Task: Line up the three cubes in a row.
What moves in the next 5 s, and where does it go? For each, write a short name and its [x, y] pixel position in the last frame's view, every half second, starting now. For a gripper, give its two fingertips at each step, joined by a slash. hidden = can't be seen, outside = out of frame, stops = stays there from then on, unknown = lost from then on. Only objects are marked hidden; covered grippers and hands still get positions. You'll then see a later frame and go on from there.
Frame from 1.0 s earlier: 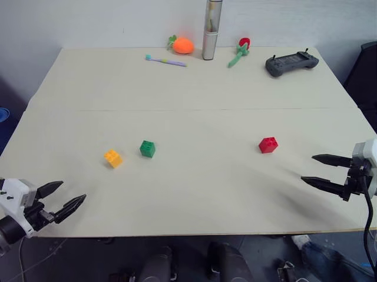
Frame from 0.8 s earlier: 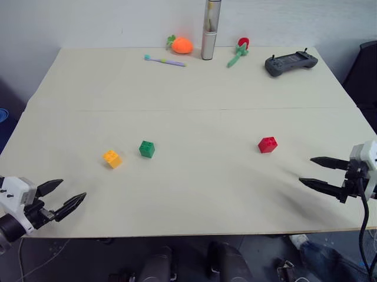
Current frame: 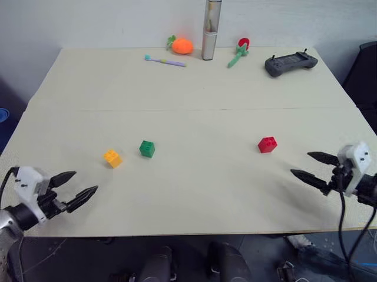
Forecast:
red cube block: [267, 145] [267, 145] [267, 145] [247, 159] [238, 175] [229, 192] [230, 196] stops
green cube block: [147, 149] [147, 149] [147, 149] [147, 149] [147, 149] [147, 149] [149, 149] [151, 147] [152, 147] [155, 154] [167, 183]
left gripper: [77, 172]/[98, 186] [140, 150]/[150, 176] [156, 146]/[165, 174] [161, 155]/[165, 186] [151, 160]/[156, 190] [141, 166]/[147, 195] [103, 164]/[122, 183] [121, 150]/[143, 160] [144, 145]/[161, 150] [150, 150]/[164, 156] [169, 175]/[175, 191]
right gripper: [307, 153]/[290, 170] [283, 127]/[261, 136] [276, 138]/[257, 141] [243, 153]/[237, 164] [237, 161]/[236, 181] [231, 169]/[235, 199] [247, 149]/[245, 179] [248, 134]/[243, 163] [239, 133]/[233, 162] [240, 142]/[235, 172] [246, 176]/[251, 210]

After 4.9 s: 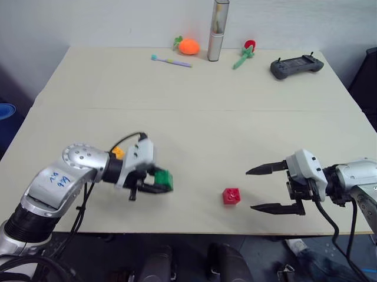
green cube block: [164, 180] [182, 192] [182, 192] [181, 193] stops
yellow cube block: [117, 156] [117, 156] [117, 156] [116, 157] [115, 157] [114, 156] [114, 156] [116, 159] [129, 181] [138, 188] [138, 190]
left gripper: [164, 172]/[172, 189] [186, 184]/[188, 202] [185, 185]/[188, 202] [148, 180]/[156, 201] [88, 181]/[106, 200] [97, 170]/[112, 185] [106, 159]/[118, 170] [114, 155]/[123, 165] [131, 174]/[131, 189] [141, 181]/[139, 197] [134, 181]/[129, 207]
right gripper: [246, 173]/[250, 207] [248, 186]/[253, 221] [247, 183]/[251, 217] [247, 171]/[250, 205] [243, 150]/[246, 184] [244, 152]/[245, 185] [245, 153]/[245, 186] [247, 158]/[247, 190] [255, 173]/[257, 206] [256, 177]/[258, 211] [259, 176]/[261, 210]

